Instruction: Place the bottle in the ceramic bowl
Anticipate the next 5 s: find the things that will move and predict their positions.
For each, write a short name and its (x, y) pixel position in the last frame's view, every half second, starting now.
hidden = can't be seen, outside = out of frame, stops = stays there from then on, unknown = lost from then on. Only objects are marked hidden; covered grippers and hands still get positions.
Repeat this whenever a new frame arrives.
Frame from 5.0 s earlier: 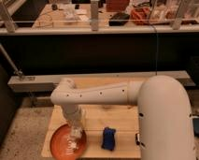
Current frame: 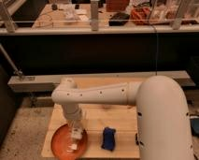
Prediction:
orange ceramic bowl: (69, 142) (70, 142) (71, 142) (71, 141) (72, 141) (72, 141) stops

